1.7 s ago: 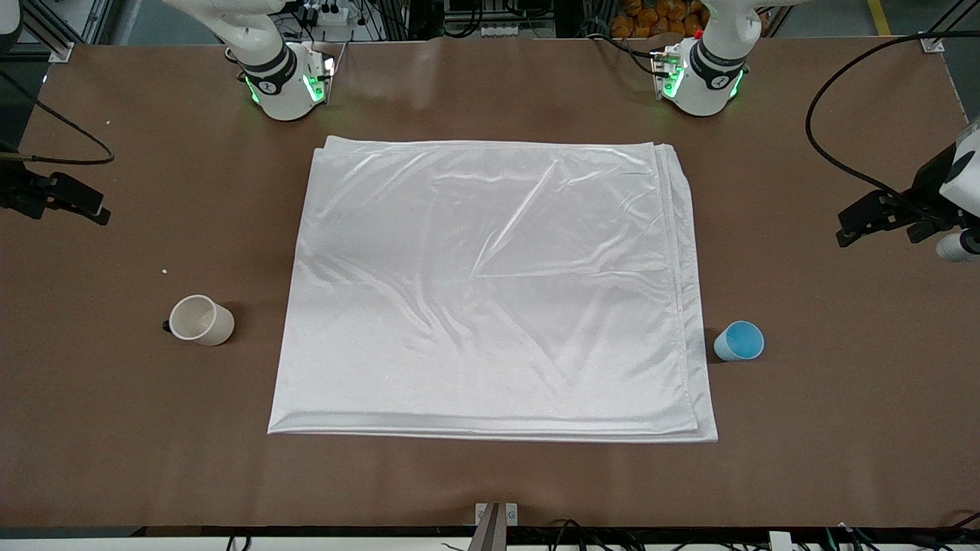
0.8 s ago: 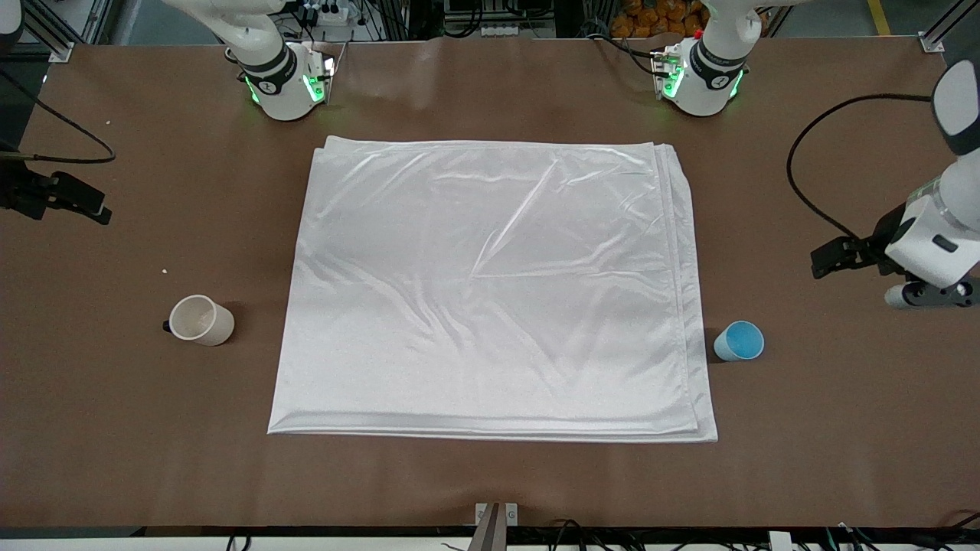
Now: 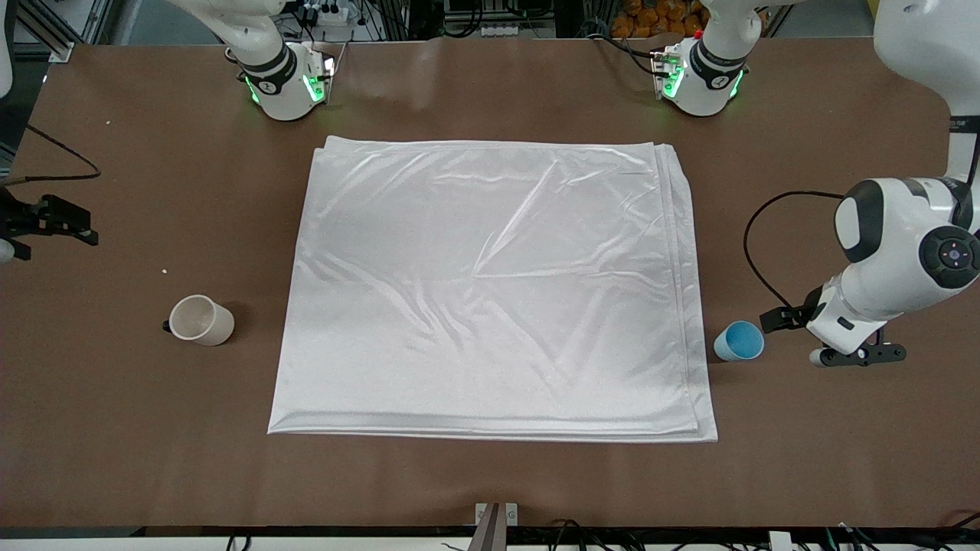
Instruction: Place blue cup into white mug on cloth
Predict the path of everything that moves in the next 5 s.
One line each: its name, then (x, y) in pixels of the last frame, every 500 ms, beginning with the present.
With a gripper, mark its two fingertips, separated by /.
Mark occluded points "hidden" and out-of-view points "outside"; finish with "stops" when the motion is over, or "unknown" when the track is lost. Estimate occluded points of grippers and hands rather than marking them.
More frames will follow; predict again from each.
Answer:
blue cup: (740, 341) (740, 341) (740, 341) (740, 340) (741, 339) (743, 341) (746, 346) (750, 351) (753, 350) (757, 343) (761, 333)
robot's left gripper: (768, 329)/(814, 325) (761, 335)/(805, 330) (753, 337)/(796, 333) (742, 338)/(782, 333) (744, 339)/(769, 336) (750, 342)/(752, 342) (752, 349)/(754, 348) (757, 356)/(759, 356) (760, 356)/(762, 356) (766, 351)/(768, 351) (779, 338)/(781, 338)
robot's right gripper: (32, 253)/(94, 240) (51, 309)/(103, 275) (89, 333)/(125, 294) (110, 350)/(136, 308) (132, 351)/(150, 309) (145, 354)/(158, 313) (153, 356)/(164, 314) (155, 358)/(166, 317) (161, 357)/(170, 320) (168, 345)/(171, 332) (171, 342)/(172, 333)

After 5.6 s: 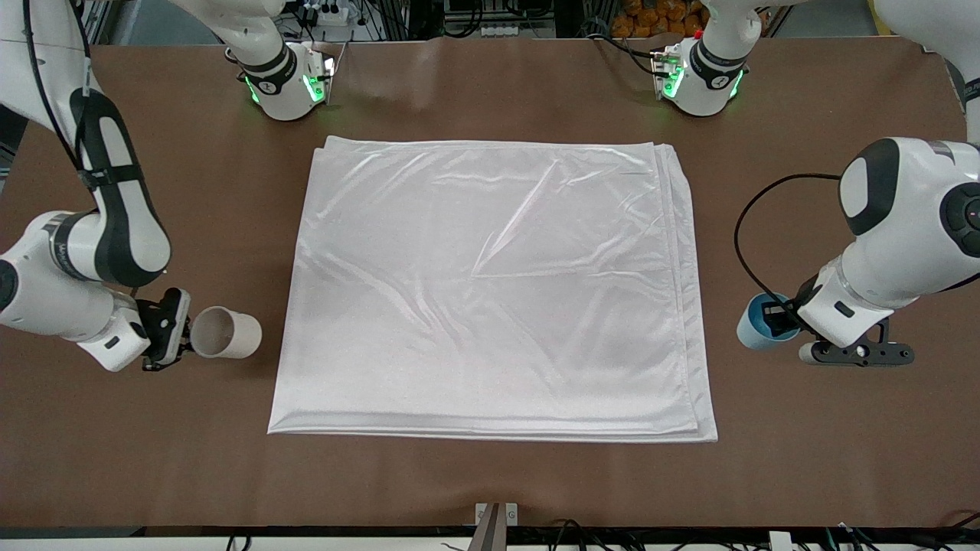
white mug: (224, 332) (314, 317) (400, 300) (448, 290) (469, 287) stops
blue cup: (766, 321) (745, 305) (719, 289) (689, 281) (683, 276) (650, 262) (596, 242) (537, 239) (494, 248) (479, 258) (475, 269)
robot's left gripper: (775, 331)/(778, 331) (765, 320)/(768, 320) (724, 300)/(727, 300) (704, 294)/(706, 294) (690, 290)/(693, 290) (692, 279)/(694, 279) (614, 250)/(616, 250) (555, 253)/(558, 253) (502, 256)/(504, 256) (491, 264)/(493, 265) (493, 275)/(495, 275)
robot's right gripper: (192, 349)/(195, 339) (280, 333)/(283, 324) (363, 310)/(366, 302) (414, 290)/(418, 283) (435, 288)/(438, 281) (434, 298)/(447, 274) (400, 294)/(423, 258) (273, 265)/(313, 227) (119, 240)/(179, 211) (79, 202)/(143, 189) (76, 198)/(138, 198)

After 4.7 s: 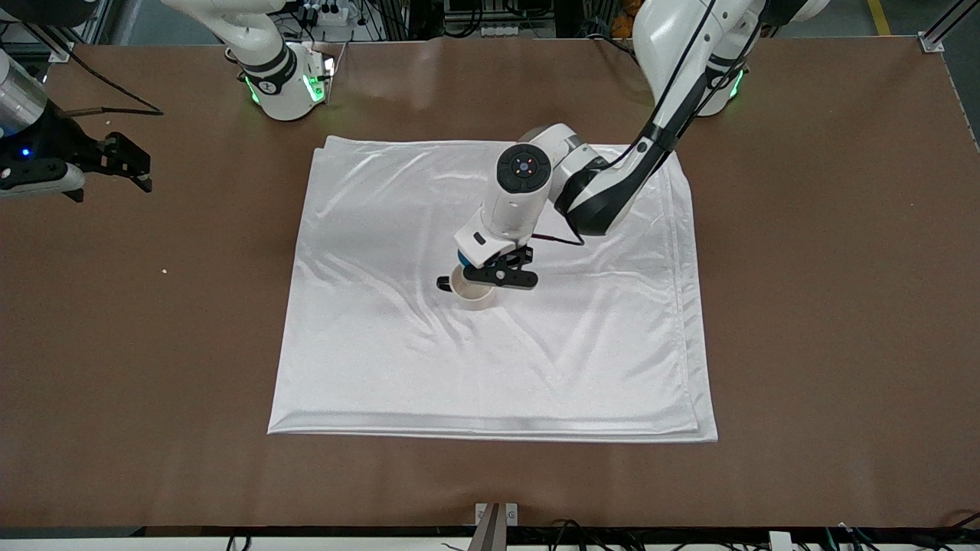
robot's left gripper: (491, 268)/(493, 268) (491, 277)/(493, 278) (487, 273)/(489, 274) (473, 275)/(506, 279) (473, 287)/(520, 291) (533, 288)/(586, 286) (610, 285)/(668, 274) (705, 289)/(763, 273) (757, 278)/(816, 261) (820, 267)/(880, 251) (846, 259)/(911, 253)
robot's right gripper: (84, 196)/(147, 187) (66, 206)/(127, 209) (55, 211)/(114, 217) (51, 220)/(110, 225) stops

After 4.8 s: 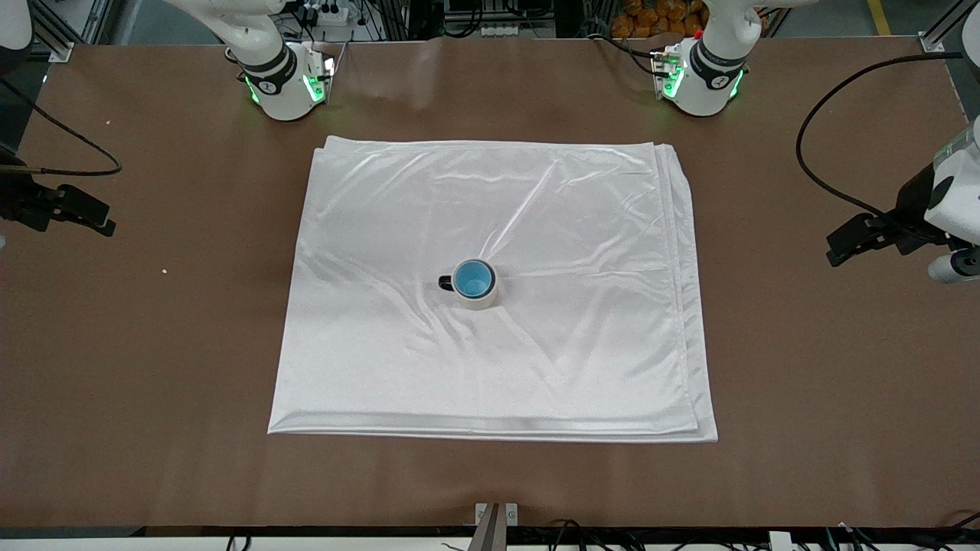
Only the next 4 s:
robot's left gripper: (833, 261)/(896, 250) (857, 256)/(924, 250) (858, 254)/(925, 249) (860, 254)/(927, 248) (859, 251)/(927, 247) (864, 238)/(933, 234) (872, 219)/(942, 215) stops

